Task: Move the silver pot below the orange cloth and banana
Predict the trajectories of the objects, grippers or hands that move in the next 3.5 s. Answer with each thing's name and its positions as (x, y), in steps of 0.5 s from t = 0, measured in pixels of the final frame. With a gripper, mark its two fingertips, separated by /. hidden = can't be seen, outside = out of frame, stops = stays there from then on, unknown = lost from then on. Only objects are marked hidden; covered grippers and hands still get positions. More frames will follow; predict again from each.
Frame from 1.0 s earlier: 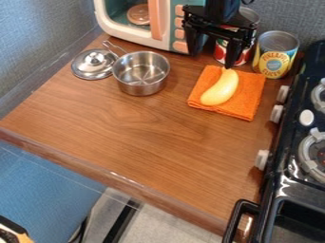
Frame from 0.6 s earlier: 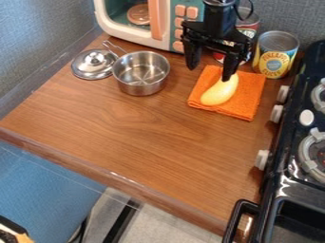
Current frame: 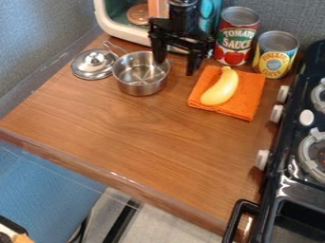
silver pot: (141, 73) (141, 72) (144, 72) (148, 71) (152, 98) (150, 135) (161, 149) (167, 152)
silver pot lid: (94, 64) (96, 64) (101, 66) (107, 68) (112, 70) stops
black robot gripper: (159, 63)/(189, 75) (144, 75)/(170, 85) (155, 76)/(172, 82) (167, 76)/(174, 80) (180, 112)/(186, 115) (178, 150)/(185, 154) (188, 168)/(196, 172) (189, 155)/(208, 165)

